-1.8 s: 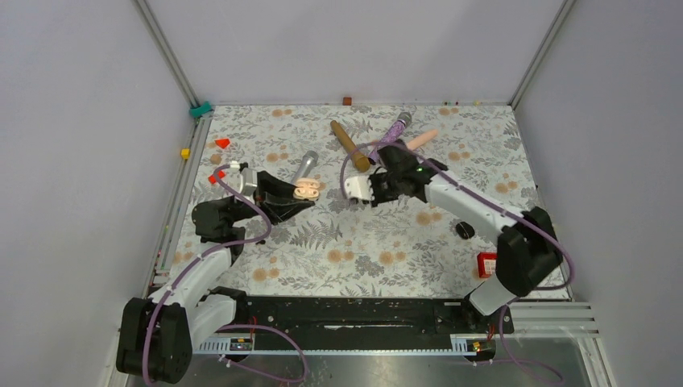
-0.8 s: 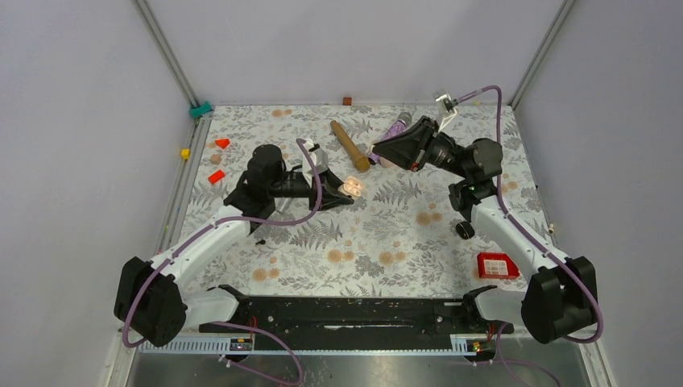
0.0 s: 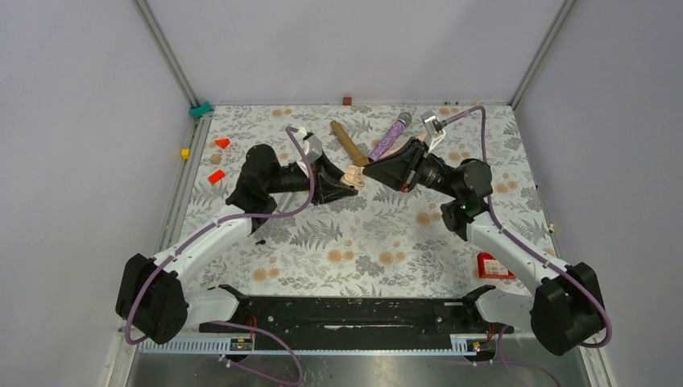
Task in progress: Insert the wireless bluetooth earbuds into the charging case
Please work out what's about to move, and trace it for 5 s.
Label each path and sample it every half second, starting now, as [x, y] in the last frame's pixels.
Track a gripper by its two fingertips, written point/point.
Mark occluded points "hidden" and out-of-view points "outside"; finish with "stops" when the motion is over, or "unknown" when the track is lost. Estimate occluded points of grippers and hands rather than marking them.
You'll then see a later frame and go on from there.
pink charging case: [353, 177] [352, 181] [349, 181] [347, 181] [344, 180] [343, 180] [342, 179] [327, 167] [296, 159] [271, 156] [248, 154]
pink earbud: [361, 171] [354, 176] [352, 177] [349, 178] [346, 179] [345, 179] [343, 179] [331, 169] [300, 162] [275, 160] [252, 157]
robot's left gripper: [358, 183]/[358, 190] [358, 186]/[358, 193] [358, 186]/[358, 194] [357, 186]/[357, 194] [351, 184]/[351, 191] [350, 184]/[350, 192] [350, 183]/[350, 191] [339, 174]/[339, 182] [294, 163]/[297, 171] [270, 161]/[274, 167] [251, 157]/[256, 163]
robot's right gripper: [363, 169]/[363, 167] [356, 174]/[356, 172] [351, 178]/[351, 176] [350, 183]/[350, 176] [352, 183]/[351, 174] [355, 186]/[351, 175] [345, 191]/[343, 182] [349, 190]/[344, 178] [349, 166]/[355, 144] [302, 147]/[320, 130] [259, 177]/[273, 161]

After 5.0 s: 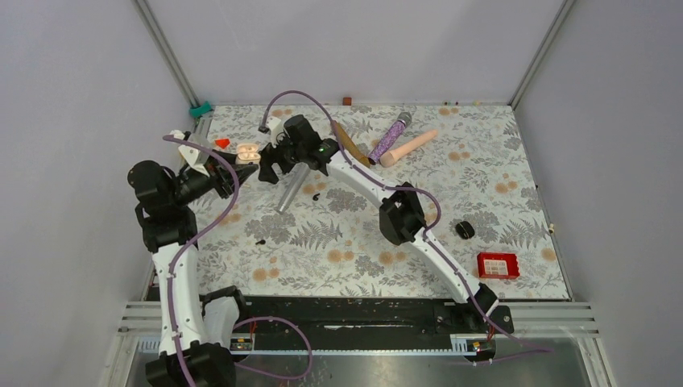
pink charging case: [248, 154] [252, 156] [265, 165] [309, 203] [326, 217] [326, 217] [326, 219] [326, 219] [326, 219] [326, 219] [332, 216]
pink earbud: [252, 157] [257, 159] [269, 169] [311, 208] [328, 223] [328, 222] [328, 224] [328, 224] [328, 224] [328, 224] [334, 222]
robot's left gripper: [251, 157]/[257, 163] [250, 153]/[255, 158] [271, 170]/[274, 176] [319, 213]/[318, 221] [329, 222]/[327, 228] [329, 223]/[327, 229] [329, 224]/[328, 231] [330, 225]/[329, 232] [330, 224]/[329, 231] [330, 218]/[328, 235] [312, 197]/[316, 226]
robot's right gripper: [260, 178]/[274, 161] [239, 160]/[253, 154] [326, 160]/[336, 151] [349, 201]/[347, 183] [339, 213]/[336, 198] [336, 220]/[335, 211] [333, 219]/[333, 214] [333, 220]/[333, 215] [331, 219]/[331, 214] [330, 220]/[330, 215] [336, 217]/[336, 212]

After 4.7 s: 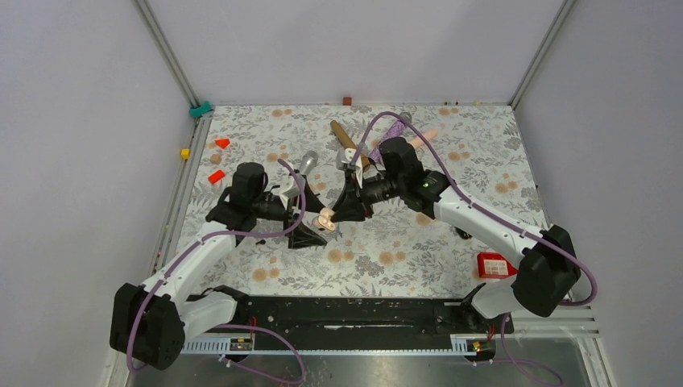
pink charging case: [326, 219] [338, 214] [347, 216] [349, 217] [349, 218] [350, 218] [359, 216] [369, 214] [379, 218] [380, 221] [381, 223]
pink earbud: [328, 224] [340, 219] [350, 222] [352, 223] [352, 223] [353, 223] [362, 221] [372, 219] [382, 223] [383, 227] [383, 229]
pink earbud: hidden hidden [244, 185] [244, 185] [244, 185] [244, 185] hidden hidden hidden [369, 203] [369, 203]
robot's left gripper: [330, 213]/[327, 241] [287, 178]/[300, 205] [246, 165]/[266, 172] [236, 173]/[255, 177] [239, 183]/[252, 185] [243, 182]/[247, 183] [254, 183]/[258, 184] [301, 178]/[304, 180] [362, 192]/[365, 196] [346, 189]/[362, 209] [272, 210]/[285, 229]
robot's right gripper: [331, 219]/[330, 214] [344, 213]/[344, 208] [354, 215]/[354, 210] [355, 215]/[355, 210] [355, 217]/[355, 211] [355, 217]/[355, 211] [356, 216]/[356, 211] [374, 212]/[374, 206] [386, 220]/[387, 215] stops

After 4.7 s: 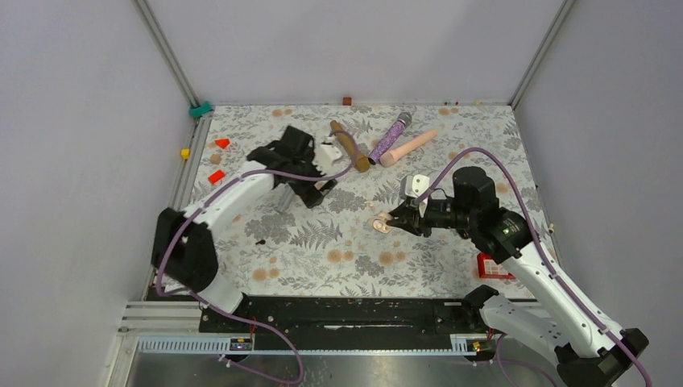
pink charging case: [381, 222] [381, 224] [381, 226] [381, 227] [381, 227] [382, 226] [386, 224] [386, 223] [377, 211] [374, 206] [367, 215]
pink earbud: [383, 228] [383, 229] [383, 231] [383, 232] [383, 232] [384, 232] [388, 230] [388, 228] [380, 216] [377, 211] [370, 221]
black earbud: [260, 242] [260, 242] [260, 242] [260, 242] hidden hidden hidden hidden [360, 200] stops
robot's left gripper: [305, 182]/[321, 203] [263, 222]/[273, 238] [261, 232]/[269, 246] [261, 233]/[266, 242] [261, 240]/[263, 243] [299, 215]/[301, 219] [355, 195]/[357, 199] [343, 187]/[355, 211] [298, 123]/[320, 154] [337, 180]/[341, 212] [352, 209]/[344, 243]
robot's right gripper: [387, 221]/[387, 215] [386, 223]/[387, 218] [386, 225]/[387, 219] [386, 225]/[387, 219] [386, 225]/[387, 219] [387, 224]/[388, 218] [391, 222]/[392, 216] [391, 222]/[392, 216] [386, 210]/[387, 204] [381, 203]/[382, 198] [369, 209]/[370, 203]

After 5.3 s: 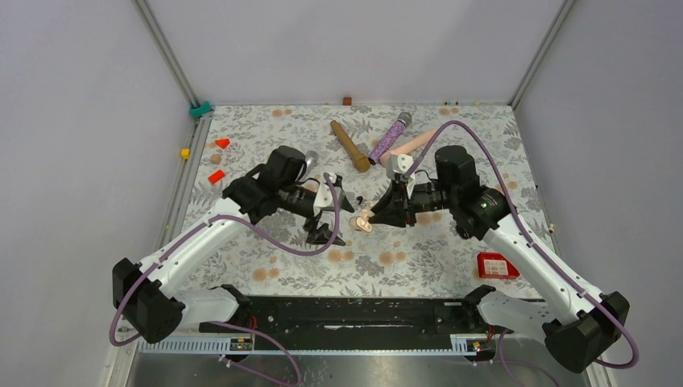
pink charging case: [363, 221] [365, 228] [365, 229] [366, 229] [355, 215] [329, 184] [329, 186] stops
pink earbud: [366, 227] [368, 233] [368, 234] [369, 234] [359, 219] [333, 188] [333, 191] stops
robot's left gripper: [354, 213]/[346, 243] [357, 219]/[349, 245] [363, 229]/[357, 246] [364, 232]/[362, 238] [356, 217]/[355, 225] [325, 189]/[326, 196] stops
robot's right gripper: [369, 219]/[368, 214] [371, 226]/[370, 221] [371, 227]/[370, 222] [372, 229]/[371, 224] [375, 219]/[377, 188] [368, 175]/[384, 160] [368, 199]/[383, 195] [361, 202]/[375, 202] [360, 201]/[372, 202] [356, 207]/[366, 207] [361, 214]/[371, 210]

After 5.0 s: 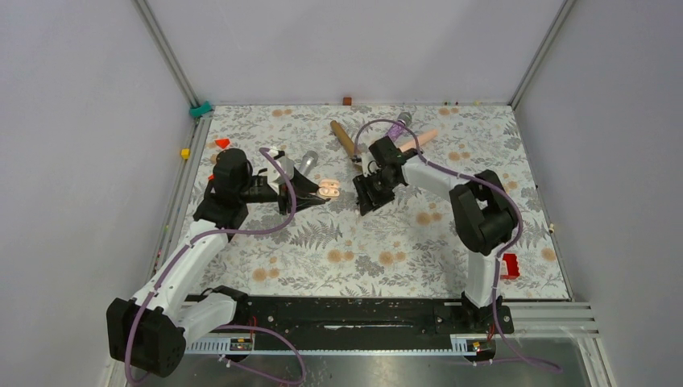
robot's right gripper: [362, 214]/[372, 209] [358, 216]/[365, 202] [355, 219]/[361, 206] [355, 218]/[360, 207] [356, 215]/[360, 206] [358, 214]/[360, 207] [359, 213]/[361, 209] [364, 189]/[366, 185] [367, 193]/[370, 190] [368, 231]/[370, 229] [369, 230]/[372, 228]

